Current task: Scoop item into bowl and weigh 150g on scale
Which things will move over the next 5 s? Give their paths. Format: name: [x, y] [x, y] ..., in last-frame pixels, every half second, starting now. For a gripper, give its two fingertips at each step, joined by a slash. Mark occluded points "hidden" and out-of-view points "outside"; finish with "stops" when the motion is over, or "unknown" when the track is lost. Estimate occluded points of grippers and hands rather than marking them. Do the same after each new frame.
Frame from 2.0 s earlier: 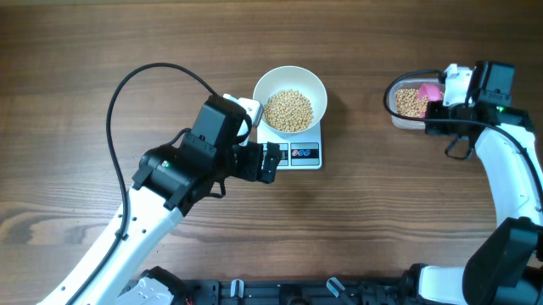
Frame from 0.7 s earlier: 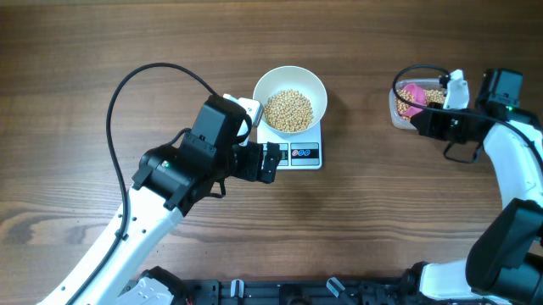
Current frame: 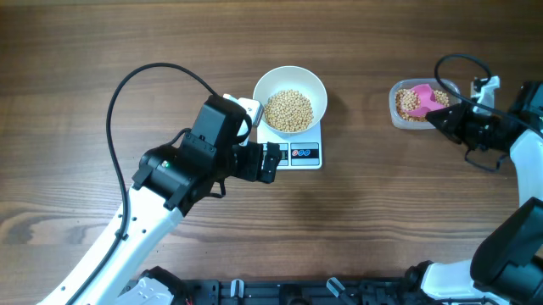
pink plastic scoop: [425, 102] [433, 96] [432, 90] [399, 84] [362, 78] [321, 77] [305, 84] [302, 97] [306, 108] [303, 109] [303, 103]
robot's right gripper: [428, 116]/[428, 116] [440, 117]/[440, 117] [448, 106]/[448, 107] [437, 100]/[437, 100] [374, 94]/[374, 94] [332, 94]/[332, 94] [316, 98]/[316, 98] [316, 98]/[316, 98] [307, 100]/[307, 100] [306, 95]/[306, 95] [306, 94]/[306, 94]

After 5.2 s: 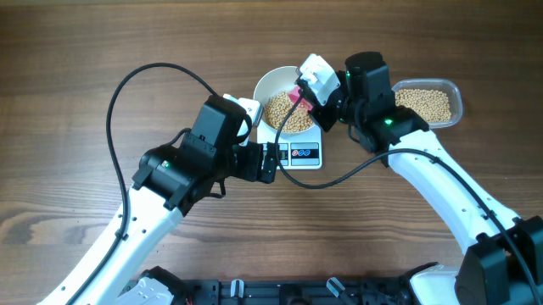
pink plastic scoop: [301, 99] [301, 89] [297, 91] [327, 82] [375, 73] [438, 83] [443, 98] [445, 102] [449, 90] [437, 94] [426, 98]
robot's right gripper: [301, 90]/[301, 89] [300, 78]/[300, 77] [296, 80]/[296, 79] [340, 63]/[340, 63] [397, 57]/[397, 57] [463, 71]/[463, 71] [461, 85]/[461, 86] [460, 88]/[460, 88] [466, 77]/[466, 77] [437, 70]/[437, 70] [434, 85]/[434, 85]

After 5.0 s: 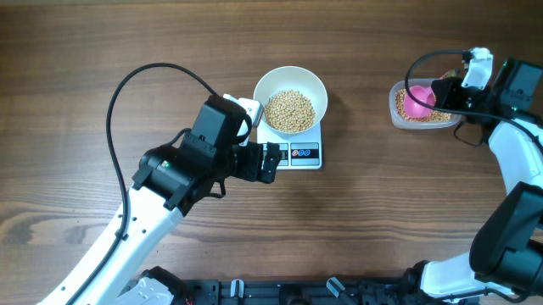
robot's right gripper: [434, 85]/[434, 85] [424, 111]/[425, 111] [418, 127]/[425, 129] [433, 117]/[473, 130] [502, 87]/[538, 113] [471, 101]/[495, 127] [469, 101]/[479, 112] [467, 101]/[477, 112] [462, 104]/[473, 115] [458, 108]/[467, 117] [460, 109]/[463, 113]

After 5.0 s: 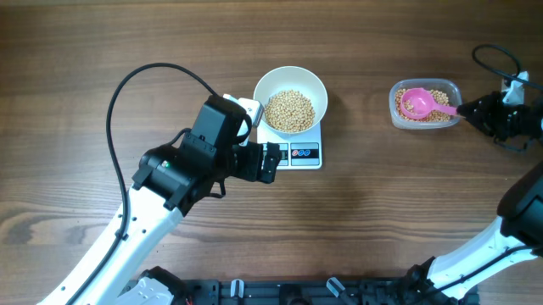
pink plastic scoop: [428, 105] [428, 106] [426, 105] [425, 104] [425, 99] [429, 91] [440, 83] [436, 93] [432, 102] [429, 107] [431, 103]
robot's right gripper: [460, 109]/[463, 113] [461, 110]/[462, 112] [460, 105]/[461, 107] [458, 101]/[458, 102] [456, 89]/[457, 89] [465, 84]/[465, 84] [455, 74]/[456, 74] [447, 79]/[447, 79] [429, 87]/[429, 87] [422, 96]/[422, 96] [450, 104]/[450, 104]

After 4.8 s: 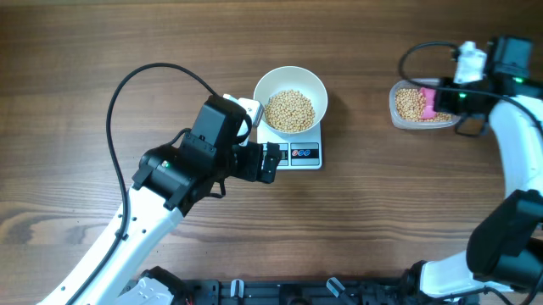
pink plastic scoop: [430, 103] [432, 105] [428, 104] [426, 104] [430, 101] [437, 92] [444, 84] [402, 73] [347, 67] [320, 74] [310, 88]
robot's right gripper: [439, 98]/[439, 98] [440, 114]/[440, 114] [438, 113]/[438, 113] [435, 110]/[435, 110] [447, 110]/[447, 111] [463, 107]/[463, 108] [465, 98]/[465, 98] [425, 86]/[425, 86] [369, 72]/[369, 73] [333, 80]/[333, 80] [320, 87]/[320, 87]

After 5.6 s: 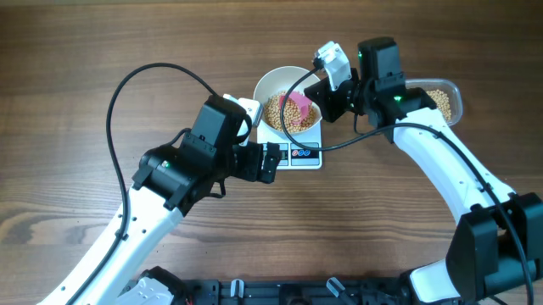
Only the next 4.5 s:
pink plastic scoop: [299, 105] [309, 101] [309, 98] [309, 91] [309, 82] [301, 84] [319, 70] [396, 62] [436, 88] [440, 97]
robot's right gripper: [307, 91]/[307, 91] [310, 82]/[310, 81] [308, 84]/[308, 84] [307, 79]/[307, 79] [307, 71]/[307, 70] [297, 74]/[297, 74] [318, 56]/[319, 56] [429, 47]/[430, 47] [459, 69]/[459, 69] [456, 79]/[456, 79]

